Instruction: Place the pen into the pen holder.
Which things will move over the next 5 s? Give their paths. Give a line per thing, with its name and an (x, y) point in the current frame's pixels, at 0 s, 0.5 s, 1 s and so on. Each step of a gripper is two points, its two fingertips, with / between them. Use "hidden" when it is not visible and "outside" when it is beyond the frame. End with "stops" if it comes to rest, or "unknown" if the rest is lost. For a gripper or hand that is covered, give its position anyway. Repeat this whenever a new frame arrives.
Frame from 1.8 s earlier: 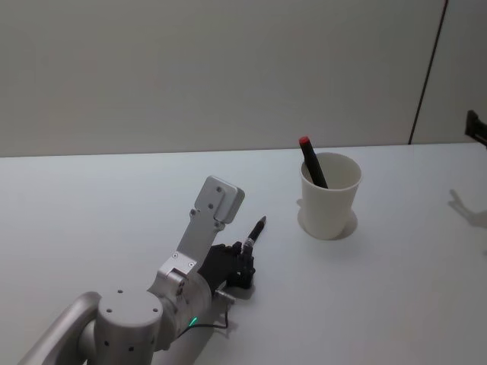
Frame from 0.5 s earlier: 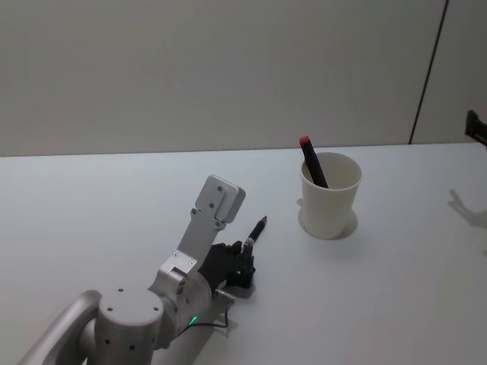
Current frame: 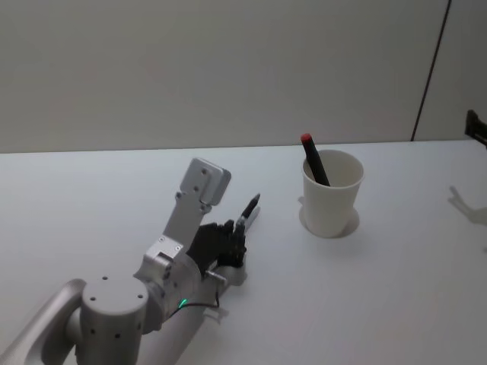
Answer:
black ballpoint pen: (240, 222) (233, 192) (236, 151) (253, 102) (268, 72) (274, 59) (276, 55) stops
robot's left gripper: (231, 228)/(238, 231) (224, 200)/(231, 203) (224, 162)/(231, 164) (246, 106)/(253, 109) (261, 77)/(268, 80) (265, 68)/(272, 71) (266, 65)/(273, 69) stops
robot's right gripper: (470, 113)/outside (470, 113)/outside (470, 113)/outside (470, 113)/outside (470, 113)/outside (470, 113)/outside (470, 113)/outside (466, 115)/outside (447, 119)/outside (423, 109)/(467, 107) (402, 81)/(437, 85)

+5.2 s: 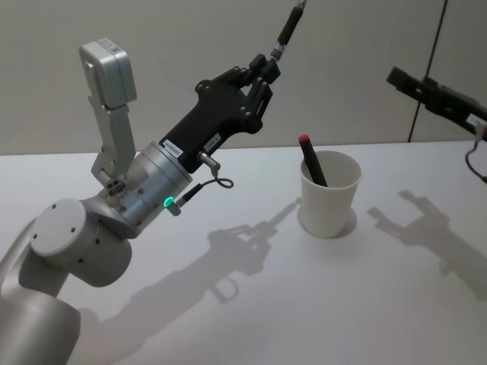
robot's right gripper: (392, 73)/(423, 79) (361, 54)/(381, 65) (321, 30)/(331, 47) (297, 8)/(307, 28) (299, 1)/(311, 20) (287, 17)/(306, 32) (275, 23)/(297, 36) (271, 21)/(293, 33) (268, 19)/(290, 32) (263, 19)/(285, 32) (262, 19)/(284, 31)

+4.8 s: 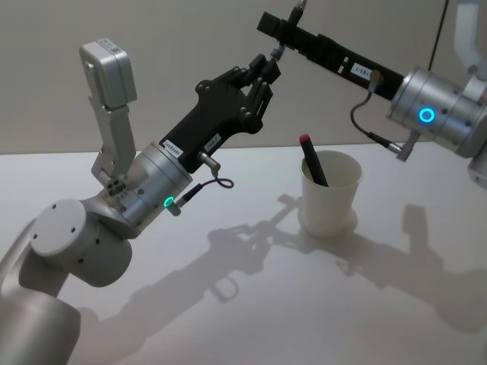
black ballpoint pen: (276, 55) (276, 55) (276, 55) (276, 54) (276, 54) (276, 54) (277, 54) (290, 48) (323, 35) (365, 54) (376, 72)
robot's left gripper: (267, 64)/(274, 68) (267, 64)/(274, 68) (267, 64)/(274, 68) (267, 64)/(274, 68) (267, 64)/(274, 68) (266, 64)/(274, 68) (260, 57)/(286, 70) (250, 53)/(296, 76) stops
robot's right gripper: (262, 19)/(284, 32) (262, 19)/(284, 31) (265, 21)/(278, 28) (273, 25)/(276, 27) (273, 25)/(276, 27) (273, 26)/(276, 27) (273, 26)/(277, 27) (283, 18)/(286, 20) outside/(330, 0) (369, 20)/(374, 20) (373, 57)/(379, 56)

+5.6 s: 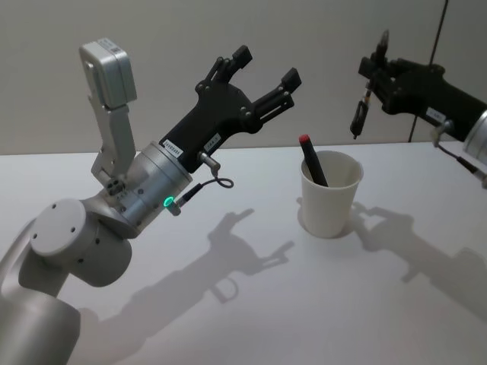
black ballpoint pen: (371, 84) (354, 97) (343, 112) (338, 143) (332, 175) (326, 177) stops
robot's left gripper: (250, 53)/(296, 76) (250, 53)/(296, 76) (250, 53)/(296, 76) (250, 53)/(296, 76) (250, 53)/(296, 76) (250, 53)/(296, 76) (250, 53)/(296, 76) (249, 55)/(296, 78) (239, 85)/(286, 108) (219, 114)/(268, 138) (203, 128)/(252, 153)
robot's right gripper: (363, 62)/(369, 59) (345, 74)/(351, 70) (333, 92)/(339, 88) (328, 105)/(334, 101) (316, 113)/(339, 100) (309, 119)/(348, 95) (336, 96)/(379, 73) (389, 79)/(438, 59) (386, 93)/(436, 74) (377, 126)/(427, 108) (374, 157)/(426, 140)

